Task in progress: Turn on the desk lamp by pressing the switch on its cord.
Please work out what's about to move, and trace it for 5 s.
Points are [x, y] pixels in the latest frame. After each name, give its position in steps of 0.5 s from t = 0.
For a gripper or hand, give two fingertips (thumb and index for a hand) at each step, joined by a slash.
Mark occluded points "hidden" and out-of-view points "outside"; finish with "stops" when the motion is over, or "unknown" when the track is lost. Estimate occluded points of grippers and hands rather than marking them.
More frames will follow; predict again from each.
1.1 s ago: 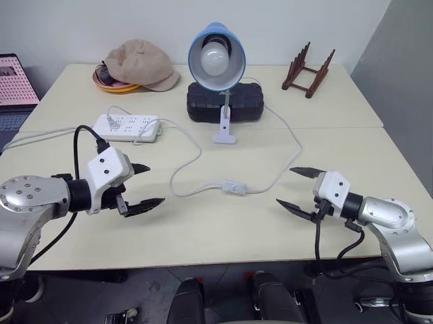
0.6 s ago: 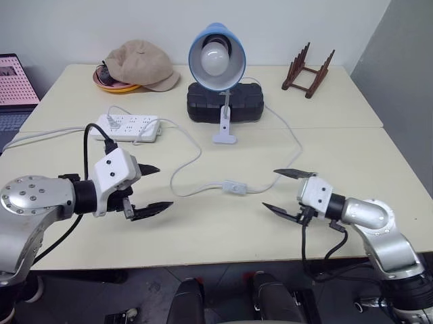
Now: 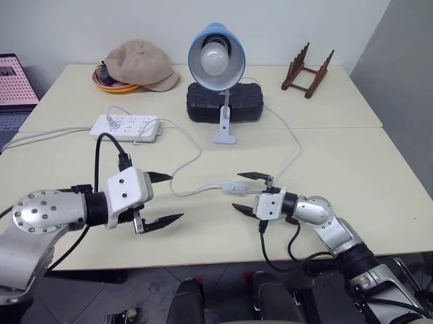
white inline cord switch: [234, 188] [234, 188] [234, 188] [235, 189] [235, 190] [234, 192] [234, 194] [232, 192] [227, 188] [224, 185] [223, 185]
left gripper: [173, 178]/[184, 214] [171, 175]/[183, 212] [170, 172]/[182, 208] [170, 169]/[183, 204] [169, 167]/[183, 203] [169, 166]/[183, 202] [169, 165]/[184, 200] [180, 171]/[196, 197] [200, 177]/[213, 197] [216, 181]/[227, 198] [218, 181]/[228, 196]
right gripper: [237, 174]/[231, 204] [241, 175]/[237, 200] [246, 180]/[244, 198] [247, 186]/[247, 192] [245, 184]/[244, 198] [243, 185]/[242, 199] [241, 187]/[241, 199] [237, 185]/[238, 196] [233, 180]/[236, 191] [228, 176]/[233, 187] [227, 177]/[232, 188]
human hand: outside outside outside outside outside outside outside outside outside [415, 162]/[417, 169] [426, 167]/[426, 175]

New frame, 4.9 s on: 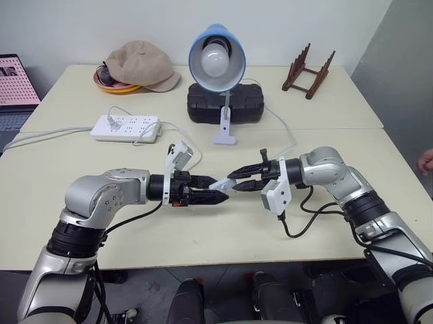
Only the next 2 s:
white inline cord switch: [223, 185] [223, 186] [230, 184] [239, 181] [248, 178]
left gripper: [218, 181]/[229, 197] [216, 184]/[224, 192] [206, 174]/[216, 189] [194, 163]/[207, 186] [181, 151]/[197, 182]
right gripper: [227, 176]/[232, 188] [227, 178]/[232, 190] [237, 173]/[241, 188] [249, 166]/[253, 185] [262, 160]/[264, 182]

